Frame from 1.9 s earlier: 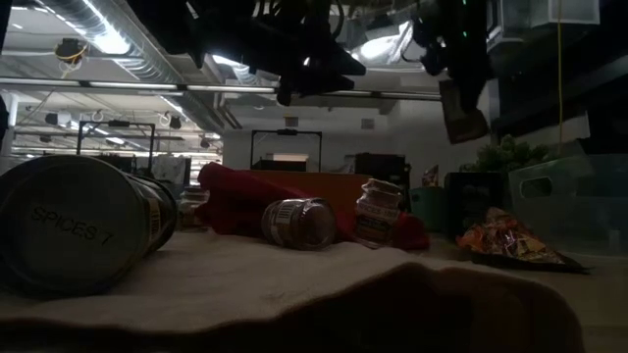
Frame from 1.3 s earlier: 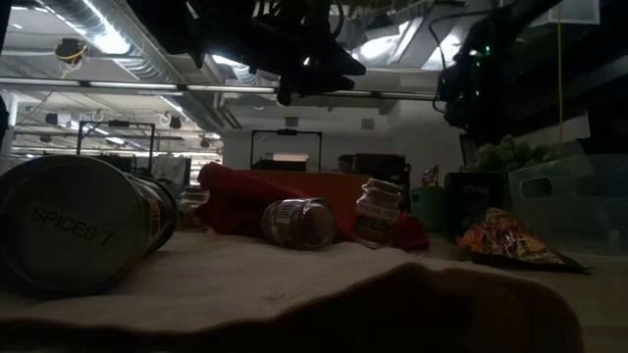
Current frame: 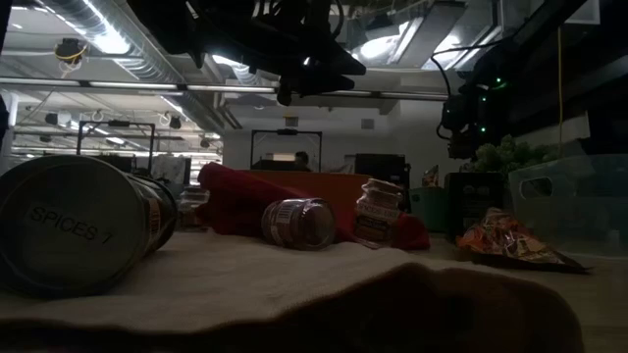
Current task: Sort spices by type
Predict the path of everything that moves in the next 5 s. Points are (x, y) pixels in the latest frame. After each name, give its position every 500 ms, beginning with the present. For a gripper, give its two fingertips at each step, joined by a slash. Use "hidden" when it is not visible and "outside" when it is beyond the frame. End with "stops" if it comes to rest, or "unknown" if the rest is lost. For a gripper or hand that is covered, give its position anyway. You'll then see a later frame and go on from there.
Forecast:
robot's left gripper: (354, 84)/(364, 72) (354, 84)/(364, 72) (354, 84)/(364, 72) (349, 67)/(358, 56) (312, 51)/(319, 41) (305, 68)/(312, 58) (308, 61)/(313, 50) stops
robot's right gripper: (486, 200)/(493, 200) (491, 185)/(498, 185) (486, 148)/(493, 149) (476, 122)/(483, 125) (454, 62)/(455, 70) (476, 25)/(465, 38) (483, 56)/(464, 69) (482, 133)/(447, 145) (472, 175)/(442, 170) (470, 180)/(454, 179) (473, 206)/(459, 202)

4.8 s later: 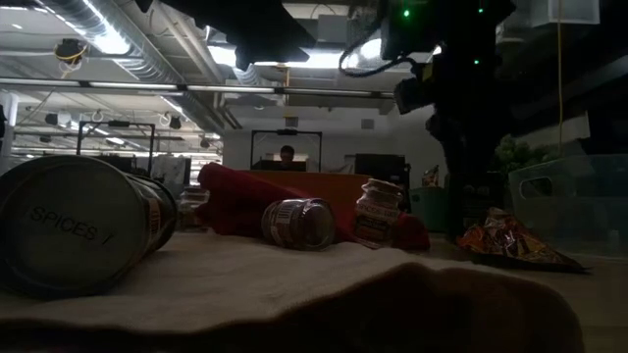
dark rectangular spice tin: (475, 207) (473, 203) (448, 169) (386, 116) (348, 106) hidden hidden hidden hidden hidden hidden
robot's left gripper: (308, 59)/(314, 47) (305, 65)/(311, 53) (305, 65)/(311, 52) (294, 37)/(299, 22) (286, 29)/(291, 14) (283, 36)/(288, 23) (283, 37)/(287, 23) (283, 37)/(287, 23) (283, 37)/(287, 23) (280, 43)/(284, 30) (231, 103)/(237, 97)
robot's right gripper: (470, 189)/(456, 188) (471, 209)/(463, 207) (445, 163)/(439, 164) (382, 103)/(379, 105) (327, 116)/(329, 117) (333, 179)/(336, 179) (336, 192)/(338, 192) (339, 194)/(341, 193) (338, 193)/(341, 193) (345, 175)/(348, 174) (326, 126)/(329, 127)

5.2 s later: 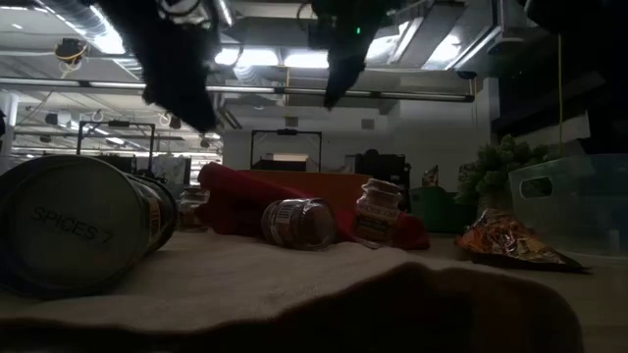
small glass spice jar: (193, 209) (193, 209) (193, 209) (193, 209) (193, 209) (193, 209) (190, 208) (191, 206) (191, 204) (198, 188) (205, 169)
robot's left gripper: (206, 134)/(213, 130) (193, 171)/(201, 170) (194, 187)/(201, 186) (193, 193)/(200, 192) (198, 190)/(204, 190) (198, 190)/(203, 190) (200, 200)/(205, 201) (210, 198)/(214, 199) (211, 198)/(214, 198) (211, 187)/(214, 187) (209, 174)/(212, 173)
robot's right gripper: (326, 102)/(328, 104) (330, 68)/(329, 74) (334, 58)/(333, 65) (356, 43)/(352, 50) outside outside outside outside (414, 50)/(409, 62) (417, 81)/(412, 90) (404, 78)/(400, 88)

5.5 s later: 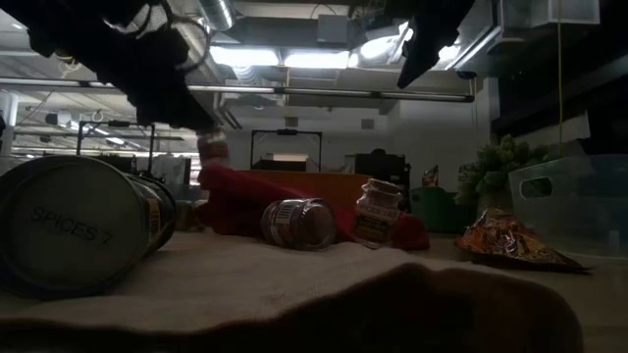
small glass spice jar: (213, 149) (238, 160) (263, 171) hidden hidden hidden hidden hidden hidden hidden hidden
robot's left gripper: (209, 129)/(211, 124) (236, 99)/(239, 93) (261, 143)/(266, 139) (275, 171)/(280, 170) (270, 183)/(275, 182) (266, 186)/(273, 186) (267, 171)/(276, 170) (266, 104)/(274, 97) (258, 114)/(264, 107) (255, 119)/(260, 111) (253, 121)/(258, 114)
robot's right gripper: (403, 78)/(400, 88) (396, 74)/(393, 84) (393, 73)/(390, 82) (391, 72)/(389, 81) (391, 72)/(388, 81) (391, 72)/(388, 81) (393, 59)/(389, 74) (401, 50)/(389, 69) (400, 139)/(381, 144) (391, 187)/(374, 183) (381, 207)/(365, 200)

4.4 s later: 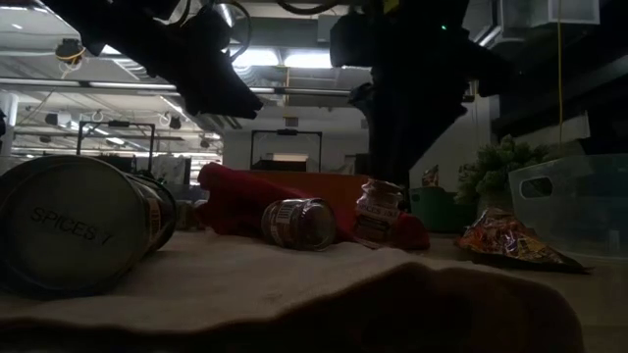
glass spice jar with white text label: (377, 214) (375, 216) (374, 216) (373, 215) (364, 200) (335, 155) (321, 154) (319, 181) hidden hidden hidden
robot's right gripper: (390, 185)/(373, 181) (383, 201)/(367, 195) (378, 210)/(365, 203) (378, 210)/(367, 205) (365, 177)/(356, 175) (344, 136)/(338, 136) (317, 113)/(315, 113) (317, 164)/(318, 164) (313, 193)/(313, 192) stops

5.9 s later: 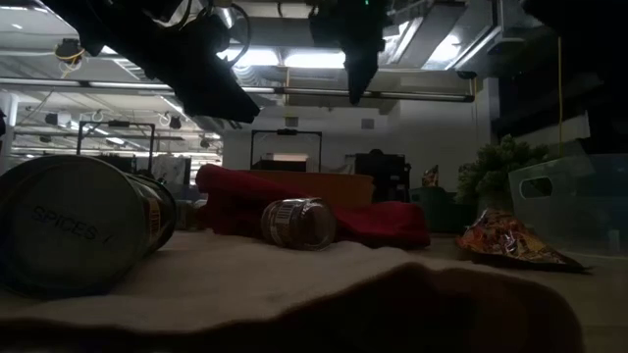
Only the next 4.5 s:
robot's right gripper: (352, 95)/(355, 103) outside/(378, 3) outside/(510, 5) outside outside outside outside outside outside outside

